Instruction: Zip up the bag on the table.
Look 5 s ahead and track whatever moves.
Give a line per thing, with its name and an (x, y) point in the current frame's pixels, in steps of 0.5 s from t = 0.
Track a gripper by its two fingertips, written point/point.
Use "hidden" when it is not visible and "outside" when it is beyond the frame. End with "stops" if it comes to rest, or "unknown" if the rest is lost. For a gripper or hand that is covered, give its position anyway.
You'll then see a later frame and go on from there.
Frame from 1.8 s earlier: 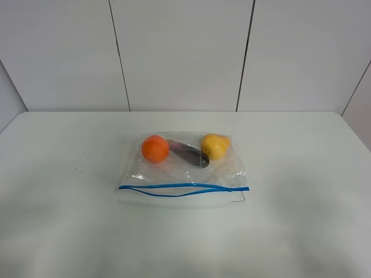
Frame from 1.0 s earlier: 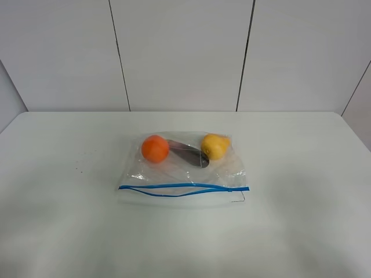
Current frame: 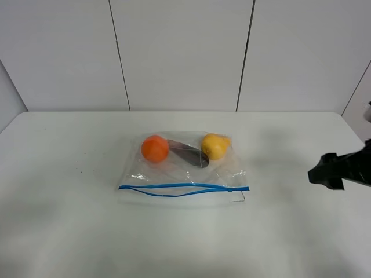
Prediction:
right gripper: (310, 178)/(329, 188) (266, 163)/(290, 172) (253, 163)/(266, 175) (238, 164)/(244, 178) (221, 165)/(229, 179) (220, 165)/(226, 178) (222, 169)/(226, 177) (223, 172)/(225, 177) (224, 173)/(225, 176) (224, 173)/(225, 176) (224, 170)/(225, 173)

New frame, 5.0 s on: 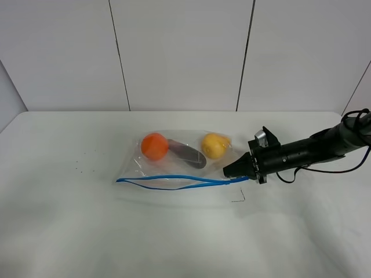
clear zip bag with blue zipper and produce: (183, 160) (190, 145) (192, 146) stops
left gripper: outside outside outside outside outside (153, 104)/(154, 141) (213, 128)/(210, 159) (223, 147)/(222, 166) (228, 149)/(228, 164) (228, 152)/(228, 162) (229, 154)/(228, 159)
right gripper: (224, 172)/(225, 175) (228, 144)/(229, 148) (229, 147)/(231, 151) (230, 149)/(232, 152) stops

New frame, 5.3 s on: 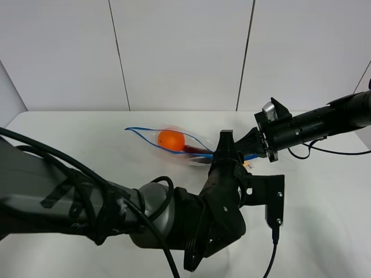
left gripper: (229, 155)/(228, 158) (230, 157)/(229, 159) (230, 158)/(230, 160) (228, 156)/(227, 158) (224, 152)/(223, 155) (219, 148)/(218, 151) (196, 141)/(196, 144) (166, 141)/(165, 143) (144, 141)/(144, 143) (134, 139)/(134, 142) (127, 138)/(127, 141)

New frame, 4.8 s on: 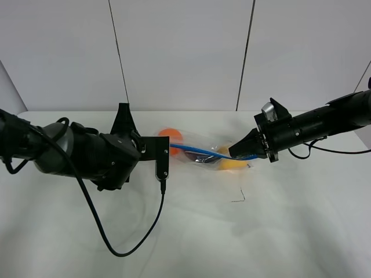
left gripper: (128, 138)/(128, 141) (126, 137)/(126, 141) (124, 133)/(125, 145) (124, 126)/(127, 154) (120, 122)/(128, 161) (123, 140)/(120, 175) (98, 157)/(66, 153) (60, 166)/(15, 158) (46, 173)/(1, 170) (35, 159)/(0, 157) (17, 138)/(0, 138)

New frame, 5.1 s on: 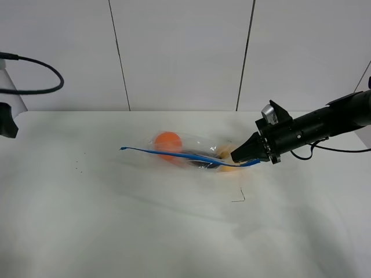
clear zip bag with blue zipper and produce: (191, 152) (191, 152) (191, 152) (191, 152) (191, 152) (191, 152) (191, 152) (191, 152) (191, 153) (191, 170) (191, 180)
right gripper: (231, 156)/(233, 159) (231, 156)/(233, 159) (231, 156)/(233, 159) (231, 156)/(233, 159) (231, 156)/(233, 159) (231, 156)/(233, 159) (231, 156)/(233, 159) (231, 155)/(234, 160) (226, 146)/(238, 160) (251, 152)/(278, 158) (286, 153)/(323, 152)

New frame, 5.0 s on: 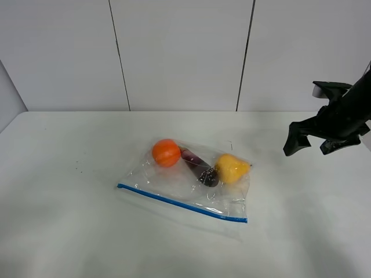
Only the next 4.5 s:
right gripper: (285, 153)/(322, 152) (294, 153)/(332, 150) (315, 165)/(346, 166) (337, 176)/(360, 182) (354, 185)/(370, 194) outside outside outside outside outside

